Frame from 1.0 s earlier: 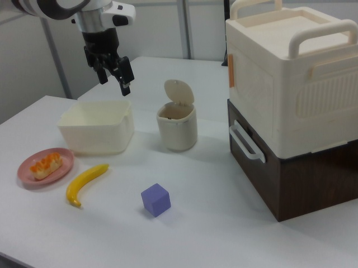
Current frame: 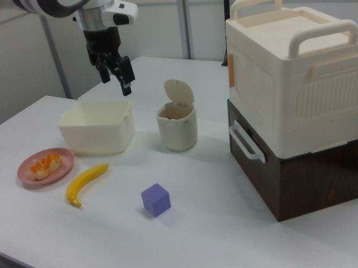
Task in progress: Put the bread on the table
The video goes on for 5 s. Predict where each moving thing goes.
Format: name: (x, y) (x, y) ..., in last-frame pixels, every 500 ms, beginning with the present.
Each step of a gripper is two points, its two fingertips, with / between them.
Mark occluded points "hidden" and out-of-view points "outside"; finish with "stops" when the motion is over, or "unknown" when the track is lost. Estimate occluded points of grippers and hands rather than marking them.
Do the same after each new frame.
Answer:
bread with orange topping: (46, 166) (46, 166) (46, 166) (46, 166) (46, 166) (46, 166) (46, 166) (46, 166) (47, 166) (55, 163) (71, 157)
gripper: (127, 94)/(108, 83) (126, 94)/(107, 84) (102, 102)/(82, 99) (86, 123)/(69, 123) (65, 136)/(49, 139) (50, 146)/(35, 147) (47, 156)/(30, 155) (45, 164)/(28, 164) (50, 163)/(34, 164) (50, 168)/(43, 169) (51, 163)/(48, 164)

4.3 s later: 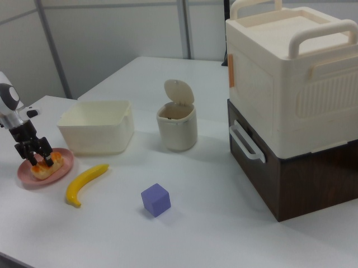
bread with orange topping: (48, 166) (64, 160) (80, 154) (96, 148) (105, 159) (114, 172) (122, 184) (127, 190) (130, 193) stops
gripper: (51, 166)/(38, 167) (48, 168)/(45, 168) (60, 151)/(59, 151) (95, 147)/(94, 147) (110, 169)/(108, 169) (120, 172)/(118, 172) (128, 168)/(113, 169) (129, 165)/(113, 166) (131, 136)/(117, 131) (123, 96)/(111, 85) (122, 88)/(109, 75)

